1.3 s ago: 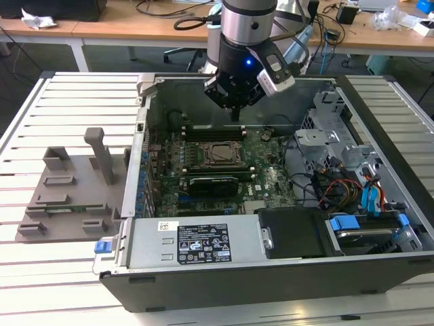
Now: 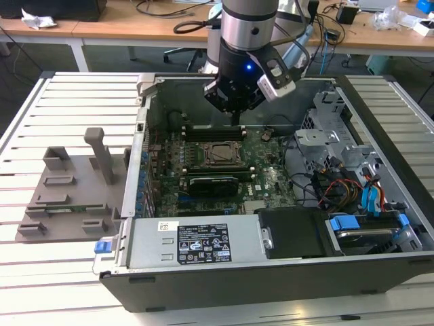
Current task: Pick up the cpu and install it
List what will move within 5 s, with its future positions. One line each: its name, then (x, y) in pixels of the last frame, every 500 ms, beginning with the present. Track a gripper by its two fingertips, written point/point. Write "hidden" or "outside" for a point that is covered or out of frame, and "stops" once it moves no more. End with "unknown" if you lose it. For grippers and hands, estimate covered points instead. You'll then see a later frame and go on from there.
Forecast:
gripper: (234, 124)/(234, 124) (234, 125)/(234, 125) (234, 126)/(234, 126) (234, 127)/(234, 127) (234, 128)/(234, 128) (234, 129)/(234, 129) (234, 130)/(234, 130) (234, 133)/(234, 133) (234, 136)/(234, 136) (234, 138)/(234, 138) (234, 140)/(234, 140)

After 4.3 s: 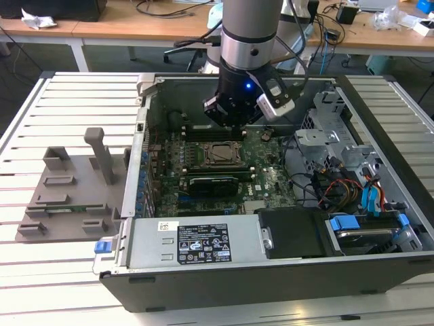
gripper: (234, 137)/(234, 137) (234, 139)/(234, 139) (234, 140)/(234, 140) (234, 141)/(234, 141) (234, 142)/(234, 142) (234, 143)/(234, 143) (234, 144)/(234, 144) (234, 145)/(234, 145) (234, 145)/(234, 145) (234, 148)/(233, 148) (232, 150)/(232, 150)

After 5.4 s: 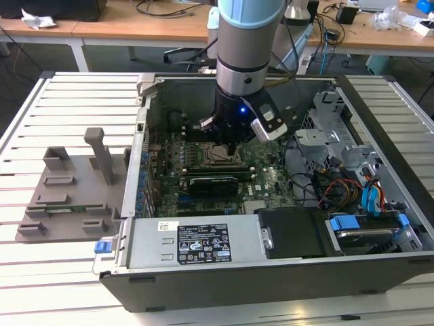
gripper: (231, 153)/(231, 153) (228, 158)/(228, 158) (220, 163)/(220, 163) (215, 166)/(215, 166) (210, 167)/(210, 167) (205, 168)/(205, 168) (203, 166)/(203, 166) (203, 165)/(203, 165) (203, 160)/(203, 160) (205, 155)/(205, 156) (208, 152)/(208, 152)

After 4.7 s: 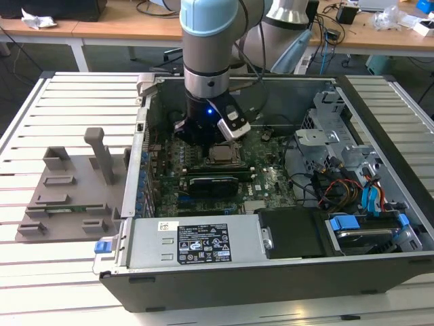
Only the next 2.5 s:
gripper: (206, 154)/(206, 154) (210, 150)/(210, 150) (213, 146)/(213, 146) (220, 148)/(220, 148) (225, 150)/(224, 150) (226, 147)/(226, 147)

